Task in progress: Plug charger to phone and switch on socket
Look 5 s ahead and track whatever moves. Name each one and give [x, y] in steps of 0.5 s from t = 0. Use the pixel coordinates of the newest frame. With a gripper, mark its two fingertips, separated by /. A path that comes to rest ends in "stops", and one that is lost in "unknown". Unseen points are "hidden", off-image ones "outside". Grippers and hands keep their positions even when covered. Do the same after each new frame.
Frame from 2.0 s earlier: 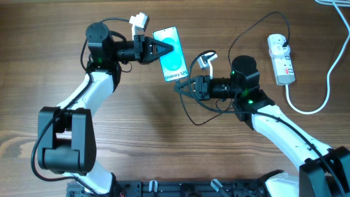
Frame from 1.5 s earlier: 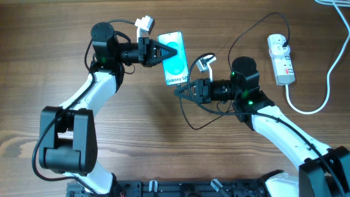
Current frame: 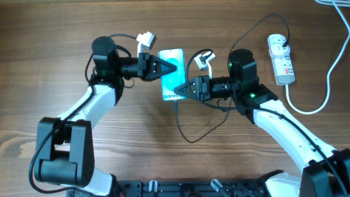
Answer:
phone with turquoise screen: [173, 75] [177, 81] [184, 78] [181, 81] [178, 83] [178, 84] [177, 84] [180, 85] [185, 84] stops
robot's left gripper: [176, 69]/[176, 69] [175, 72]/[175, 71] [184, 70]/[184, 70] [184, 81]/[184, 81] [177, 78]/[177, 78] [178, 81]/[179, 81] [178, 81]/[180, 80] [177, 84]/[180, 83] [174, 82]/[177, 81] [138, 72]/[138, 72] [106, 98]/[106, 98]
robot's right gripper: [175, 91]/[177, 91] [203, 78]/[212, 80] [228, 83]/[244, 87] [232, 85]/[249, 89] [232, 87]/[249, 91] [233, 86]/[250, 91] [232, 87]/[249, 92] [231, 87]/[249, 92] [232, 86]/[251, 92] [256, 92]/[256, 92] [291, 98]/[291, 99]

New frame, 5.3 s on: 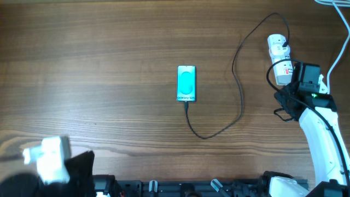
robot's left gripper: [91, 151]/[93, 150] [72, 182]/[106, 178] [75, 180]/[108, 184] [78, 147]/[110, 150] [95, 117]/[123, 117] [87, 119]/[116, 115] [87, 119]/[115, 115] [87, 120]/[116, 115] stops
robot's right gripper: [290, 100]/[290, 100] [297, 86]/[297, 86] [298, 82]/[299, 83] [308, 83]/[308, 84] [309, 69]/[309, 69] [302, 45]/[302, 46] [293, 52]/[293, 52] [289, 55]/[289, 55] [284, 58]/[284, 58] [295, 73]/[295, 73] [291, 105]/[321, 121]

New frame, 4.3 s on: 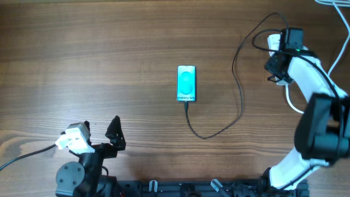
robot's left gripper: [88, 121]/[116, 117] [88, 121]/[116, 117] [88, 121]/[117, 117] [88, 121]/[117, 117] [88, 122]/[117, 117] [88, 122]/[117, 117] [88, 122]/[117, 117] [88, 122]/[117, 117] [88, 122]/[117, 117] [88, 123]/[116, 118] [87, 108]/[115, 104]
robot's right gripper: [282, 71]/[282, 71] [296, 83]/[302, 87] [286, 130]/[317, 146] [289, 126]/[322, 140] [292, 141]/[330, 146] [268, 98]/[299, 93] [269, 95]/[293, 94] [268, 96]/[290, 102] [264, 97]/[289, 102] stops

